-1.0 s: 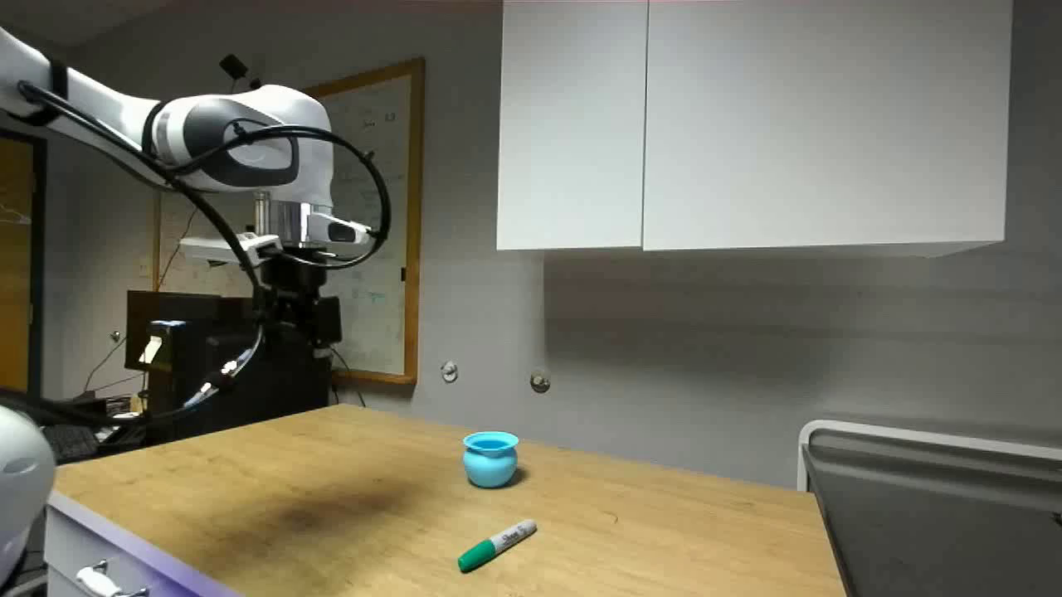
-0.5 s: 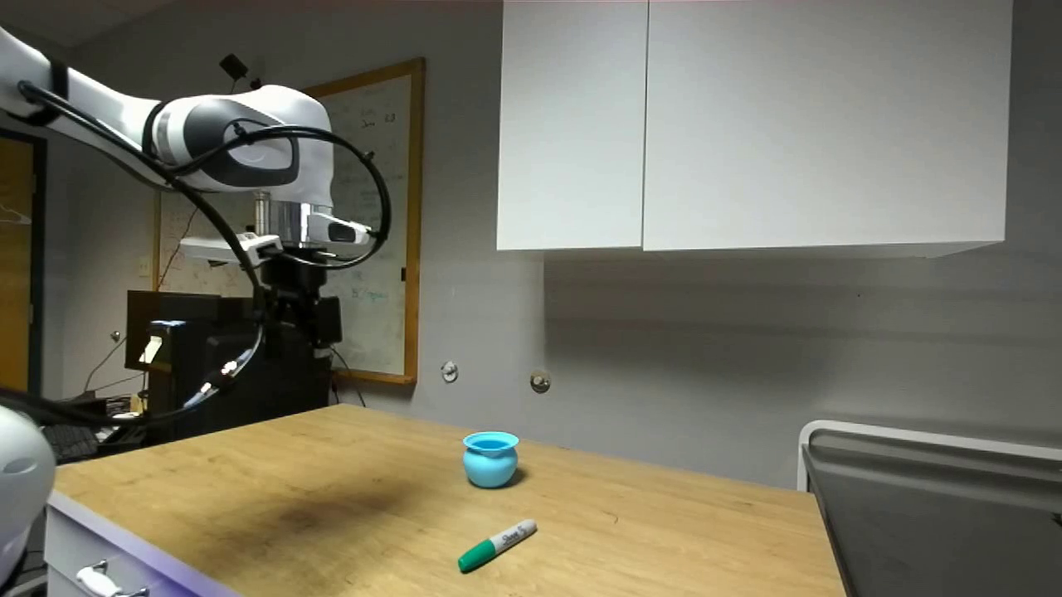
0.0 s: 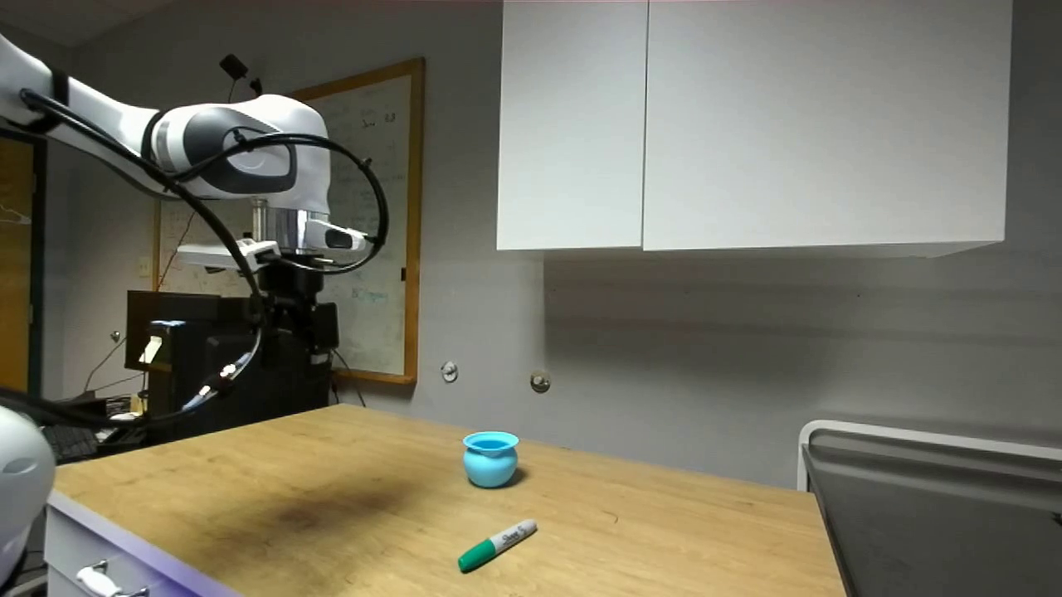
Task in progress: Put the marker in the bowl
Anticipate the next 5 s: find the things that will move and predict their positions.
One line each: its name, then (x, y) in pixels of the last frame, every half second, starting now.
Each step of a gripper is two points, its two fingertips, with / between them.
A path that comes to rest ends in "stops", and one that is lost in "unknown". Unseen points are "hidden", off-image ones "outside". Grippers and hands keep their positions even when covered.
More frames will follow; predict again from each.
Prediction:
green-capped marker: (498, 546) (498, 546) (498, 546) (498, 546) (498, 546) (498, 546) (498, 546) (497, 542) (494, 533) (497, 481) (502, 399)
gripper: (313, 380)/(272, 368) (355, 419)/(316, 405) (440, 470)/(398, 451) (507, 490)/(459, 476) (547, 530)/(496, 511) (526, 537)/(477, 514) (523, 546)/(474, 521) (513, 550)/(487, 537) (506, 539)/(497, 534) (513, 480)/(504, 477) (526, 373)/(518, 372)

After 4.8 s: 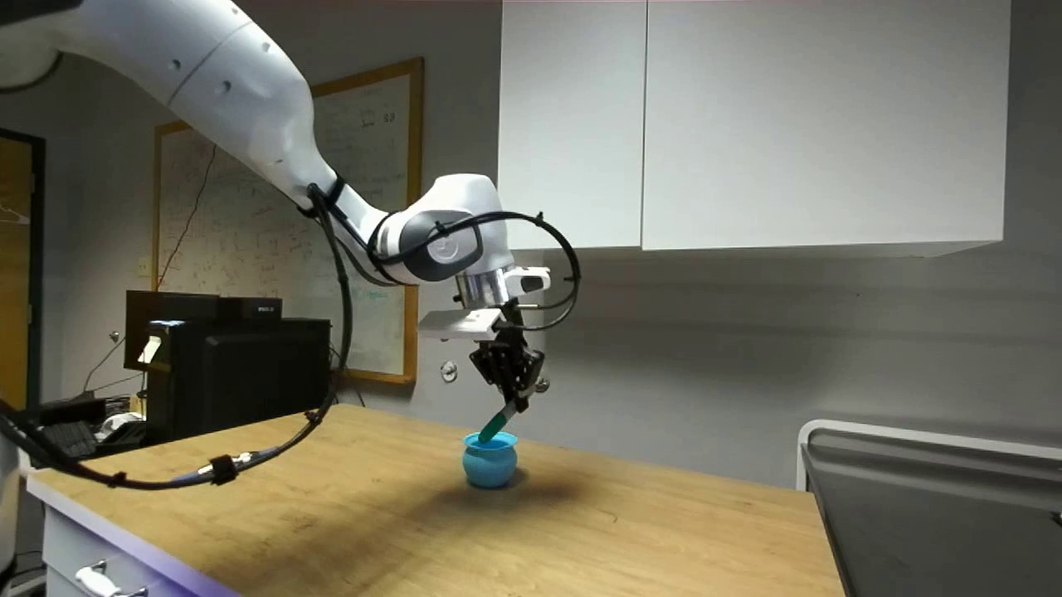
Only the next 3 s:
green-capped marker: (503, 416) (501, 374) (492, 364) (487, 380) (497, 399) (510, 423) (503, 444)
gripper: (523, 412)/(514, 410) (521, 347)/(514, 346) (505, 355)/(499, 354) (492, 373)/(487, 372) (516, 380)/(511, 379) (521, 412)/(516, 411) (523, 420)/(512, 416)

